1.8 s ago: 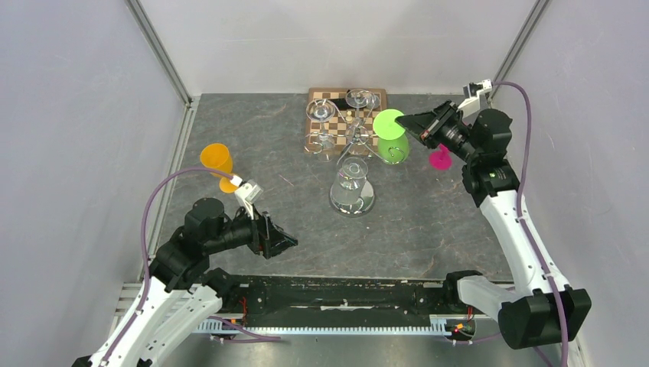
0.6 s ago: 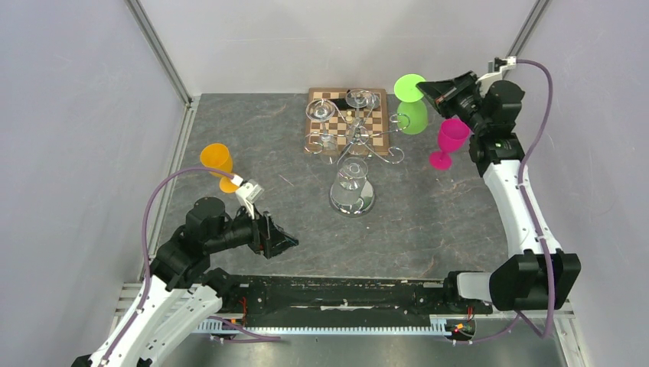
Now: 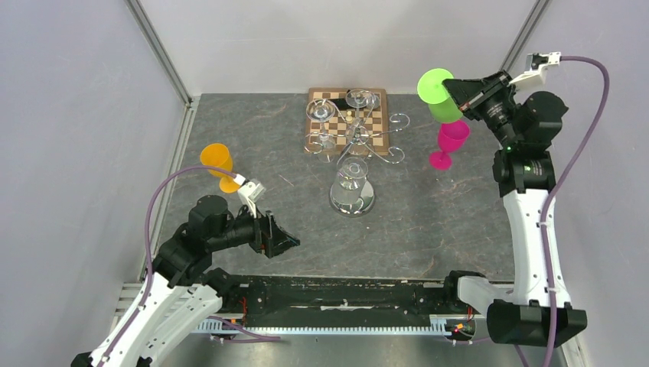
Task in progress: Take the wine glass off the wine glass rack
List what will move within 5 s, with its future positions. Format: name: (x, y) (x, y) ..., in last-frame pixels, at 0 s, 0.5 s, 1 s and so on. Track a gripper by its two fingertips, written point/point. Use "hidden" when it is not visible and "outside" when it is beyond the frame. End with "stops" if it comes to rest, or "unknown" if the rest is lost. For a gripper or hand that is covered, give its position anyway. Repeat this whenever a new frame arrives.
green plastic wine glass: (440, 96) (404, 85) (338, 113) (304, 134) (286, 145) (267, 156) (252, 165) (259, 170) (284, 201) (293, 226) (293, 236)
robot's left gripper: (285, 230)/(299, 240) (284, 222)/(298, 230) (276, 200)/(288, 203) (264, 189)/(270, 188) (263, 186)/(269, 187) (275, 191)/(280, 192) (278, 196)/(279, 197) (282, 201)/(282, 201) (291, 230)/(291, 230) (292, 256)/(292, 256) (290, 264)/(290, 264)
robot's right gripper: (448, 81)/(448, 81) (401, 81)/(401, 81) (332, 130)/(332, 130) (305, 177)/(305, 177) (290, 209)/(290, 209) (268, 220)/(268, 219) (261, 218)/(261, 217) (277, 228)/(278, 200) (293, 192)/(304, 157) (316, 169)/(323, 146) (326, 217)/(324, 198)

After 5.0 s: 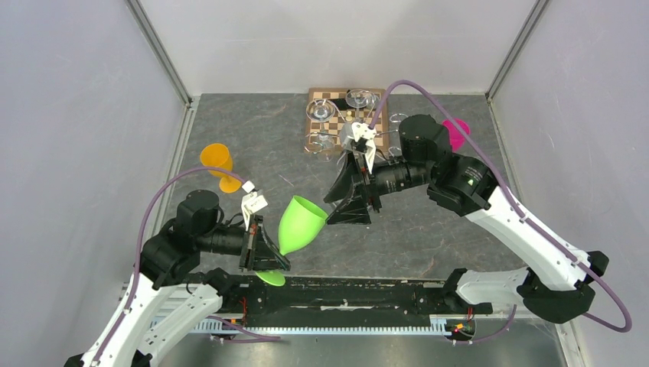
green plastic wine glass: (293, 236) (293, 238) (293, 239) (294, 240) (303, 240) (340, 229) (392, 205) (430, 189) (455, 179) (457, 176) (459, 175)
robot's left gripper: (290, 264)/(290, 264) (290, 267)/(290, 267) (290, 267)/(290, 267) (291, 267)/(291, 267) (289, 254)/(294, 265) (285, 235)/(295, 245) (287, 230)/(298, 239) stops
robot's right gripper: (326, 219)/(324, 200) (324, 228)/(319, 212) (317, 231)/(313, 223) (314, 229)/(314, 229) (317, 233)/(317, 233) (350, 228)/(350, 228) (392, 205)/(392, 205) (435, 178)/(435, 178) (448, 167)/(448, 167) (451, 165)/(451, 165) (449, 148)/(464, 149)

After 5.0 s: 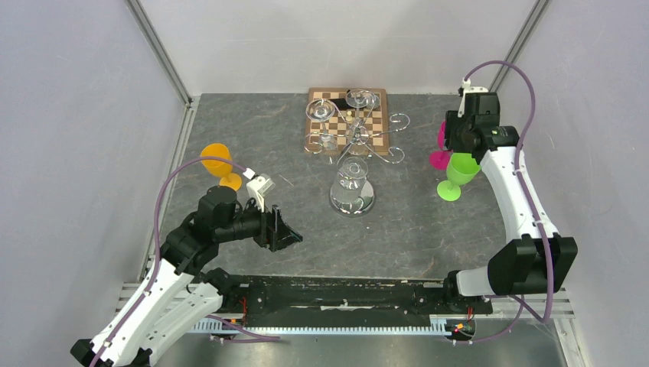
robot's left gripper: (289, 228)/(301, 236) (287, 212)/(300, 219) (293, 167)/(307, 169) (291, 125)/(305, 120) (292, 117)/(299, 107) (300, 116)/(305, 105) (305, 113)/(308, 105) (312, 113)/(314, 107) stops
robot's right gripper: (449, 145)/(465, 145) (446, 130)/(467, 131) (434, 114)/(456, 114) (420, 109)/(441, 108) (416, 120)/(438, 115) (413, 124)/(435, 117) (411, 127)/(433, 120) stops

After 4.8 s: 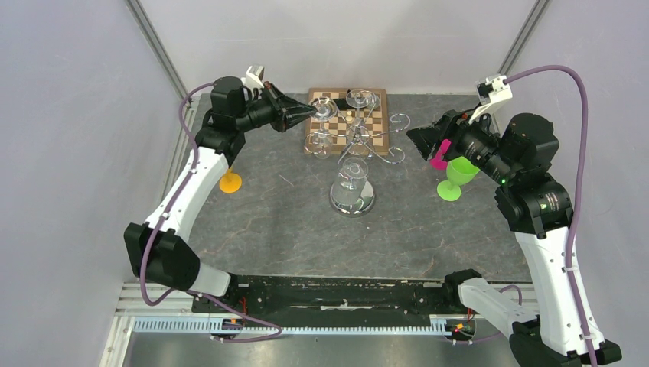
clear wine glass: (322, 127) (327, 121) (332, 116) (333, 115) (322, 124) (300, 127) (283, 133) (278, 140) (289, 148) (285, 139) (281, 129)
robot's left gripper: (316, 110)/(316, 110) (310, 100)/(310, 100) (318, 93)/(318, 93) (328, 100)/(328, 100) (317, 114)/(317, 114) (293, 122)/(293, 122) (280, 132)/(280, 132) (281, 147)/(281, 147) (290, 169)/(290, 169) (286, 174)/(286, 174) (284, 170)/(284, 170)
robot's right gripper: (410, 130)/(432, 123) (410, 130)/(432, 123) (410, 131)/(433, 124) (410, 134)/(434, 127) (411, 134)/(435, 127) (406, 133)/(431, 127) (400, 134)/(427, 126) (382, 139)/(402, 125) (350, 150)/(362, 135) (317, 144)/(329, 133) (294, 140)/(307, 134)

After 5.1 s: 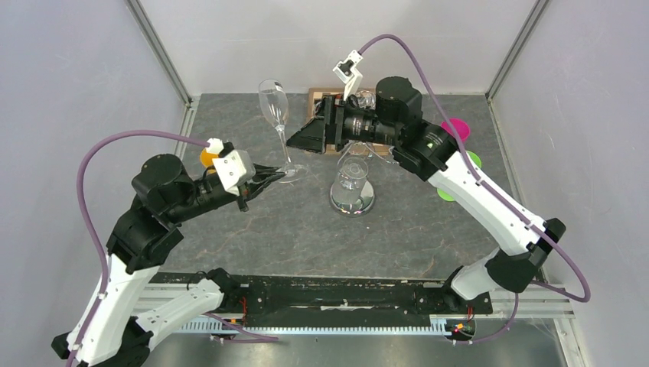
clear wine glass: (280, 127) (276, 122) (274, 119) (272, 120) (283, 117) (318, 105) (345, 108) (364, 120) (363, 131) (352, 136) (344, 141)
robot's left gripper: (284, 171)/(284, 171) (281, 171)/(281, 171) (282, 171)/(282, 171) (281, 166)/(287, 178) (279, 156)/(293, 183) (293, 151)/(305, 175) (296, 141)/(306, 160) (300, 137)/(312, 142) (292, 132)/(302, 130) (294, 138)/(301, 134) (295, 140)/(300, 137)
robot's right gripper: (288, 141)/(301, 136) (270, 145)/(282, 141) (271, 144)/(273, 144) (272, 149)/(273, 149) (284, 146)/(284, 146) (319, 133)/(320, 132) (362, 120)/(362, 119) (381, 135)/(382, 134) (387, 134)/(388, 133) (373, 133)/(374, 132) (360, 139)/(360, 138)

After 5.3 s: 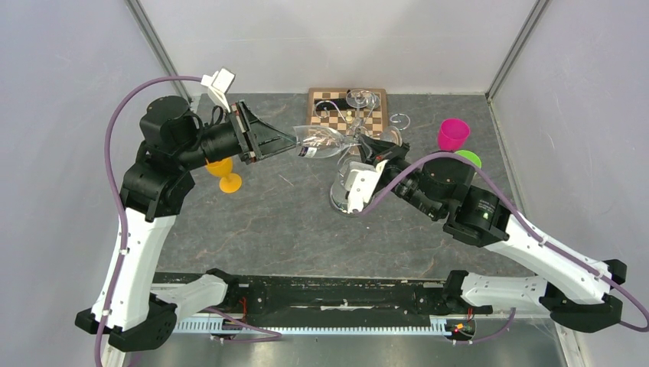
clear wine glass: (341, 142) (332, 144) (317, 153) (302, 183) (298, 205) (299, 222) (301, 231) (304, 228) (307, 226) (308, 224) (292, 218)
robot's left gripper: (296, 142)/(298, 141) (291, 147)/(291, 147) (274, 155)/(274, 155) (261, 178)/(261, 178) (256, 205)/(256, 205) (263, 215)/(263, 215) (271, 222)/(271, 222) (277, 220)/(277, 220) (281, 214)/(281, 214) (280, 213)/(280, 213) (264, 208)/(264, 208)
robot's right gripper: (358, 137)/(358, 137) (352, 138)/(352, 137) (337, 144)/(338, 142) (324, 172)/(325, 170) (315, 205)/(316, 203) (316, 221)/(316, 219) (316, 234)/(317, 231) (318, 239)/(321, 233) (315, 247)/(325, 224) (314, 246)/(327, 219) (324, 234)/(343, 205)

